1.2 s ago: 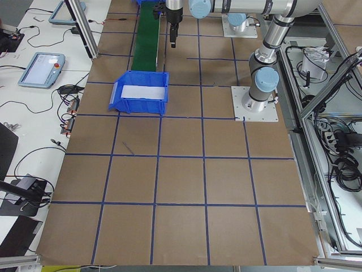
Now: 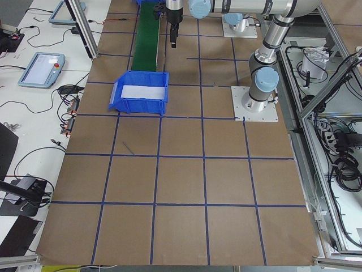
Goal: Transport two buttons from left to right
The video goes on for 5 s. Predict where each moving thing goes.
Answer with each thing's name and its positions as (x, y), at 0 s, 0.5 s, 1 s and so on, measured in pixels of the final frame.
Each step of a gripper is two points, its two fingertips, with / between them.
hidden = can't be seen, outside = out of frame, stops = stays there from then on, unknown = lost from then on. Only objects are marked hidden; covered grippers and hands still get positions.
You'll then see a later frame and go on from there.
robot's right gripper: outside outside outside outside outside outside outside outside (167, 0)/outside outside outside

